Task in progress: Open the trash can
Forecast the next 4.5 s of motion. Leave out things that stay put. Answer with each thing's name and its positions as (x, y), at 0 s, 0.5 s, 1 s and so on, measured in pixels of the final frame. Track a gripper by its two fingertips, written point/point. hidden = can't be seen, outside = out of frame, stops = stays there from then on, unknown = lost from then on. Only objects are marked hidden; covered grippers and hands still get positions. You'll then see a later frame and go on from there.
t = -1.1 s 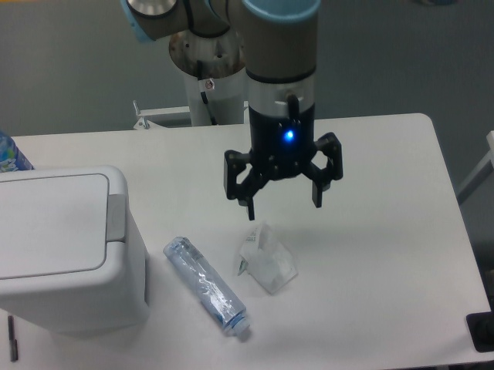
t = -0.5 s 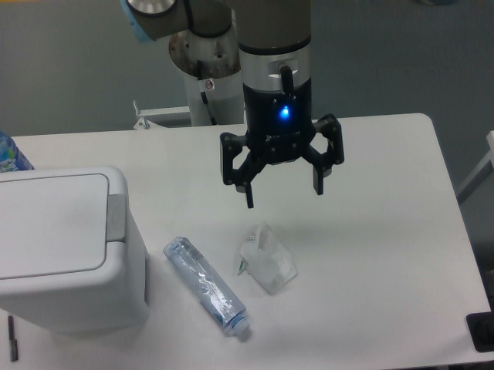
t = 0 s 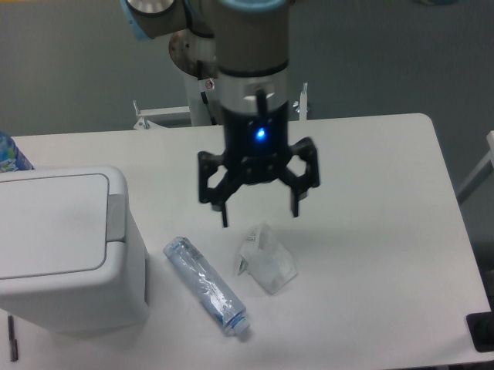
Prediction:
gripper: (292, 212)/(228, 221) (229, 231)/(165, 236) (194, 213)/(135, 216) (182, 214)/(122, 216) (181, 215)/(122, 218) (181, 217)/(121, 220) (182, 219)/(122, 222) (182, 219)/(123, 222) (189, 217)/(126, 220) (286, 205)/(222, 217)

